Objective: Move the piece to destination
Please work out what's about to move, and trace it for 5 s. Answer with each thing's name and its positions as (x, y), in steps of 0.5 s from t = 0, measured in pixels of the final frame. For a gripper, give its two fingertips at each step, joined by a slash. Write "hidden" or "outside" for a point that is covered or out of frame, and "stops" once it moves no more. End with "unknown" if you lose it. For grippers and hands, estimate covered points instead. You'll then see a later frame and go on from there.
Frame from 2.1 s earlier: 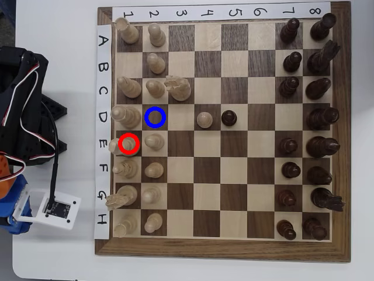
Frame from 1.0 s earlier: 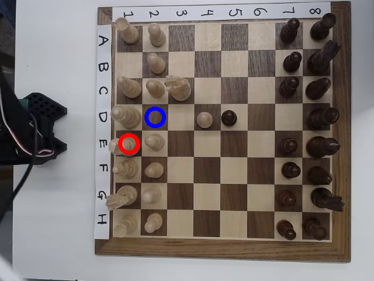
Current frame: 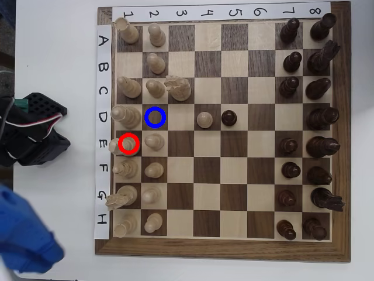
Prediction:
gripper: (61, 261)/(60, 262) (110, 206)/(88, 234) (126, 164)/(106, 203) (127, 134)/(117, 169) (122, 132)/(115, 155) (119, 131)/(113, 152) (117, 133)/(111, 153) (123, 133)/(117, 153) (128, 134)/(122, 154) (128, 137)/(122, 155) (123, 136)/(120, 145)

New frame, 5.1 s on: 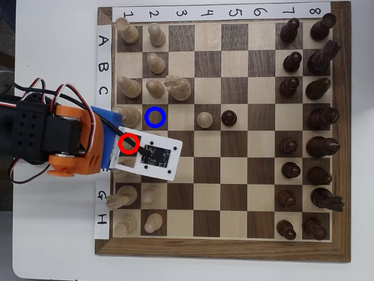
light wooden chess king: (124, 145) (123, 145) (120, 147) (122, 151) (127, 154) (136, 156) (147, 140) (146, 115) (141, 111) (143, 112) (147, 114)
gripper: (123, 136)/(120, 145) (117, 135)/(114, 144) (116, 140)/(112, 149) (119, 143)/(115, 152) (124, 145)/(120, 154) (131, 150)/(127, 160) (138, 128)/(135, 140) (137, 102)/(136, 114) (132, 102)/(132, 113) (136, 105)/(136, 115) (143, 106)/(142, 115)

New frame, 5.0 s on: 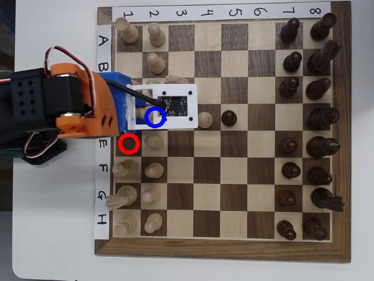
gripper: (143, 106)/(142, 115) (147, 108)/(147, 117) (148, 111)/(147, 121) (147, 112)/(146, 121) (147, 111)/(146, 120) (145, 109)/(144, 126) (145, 109)/(143, 132) (144, 101)/(143, 127) (155, 93)/(154, 127) (183, 83)/(182, 124) (191, 136)/(188, 176)

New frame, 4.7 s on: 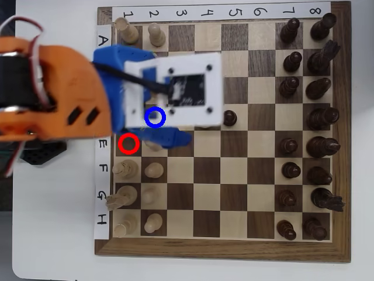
gripper: (194, 91)/(192, 130) (178, 190)/(174, 222) outside outside outside (22, 225)/(22, 225) (35, 216)/(35, 216) (36, 219)/(36, 220) (38, 219)/(38, 219) (42, 220)/(42, 220) (44, 221)/(44, 221)

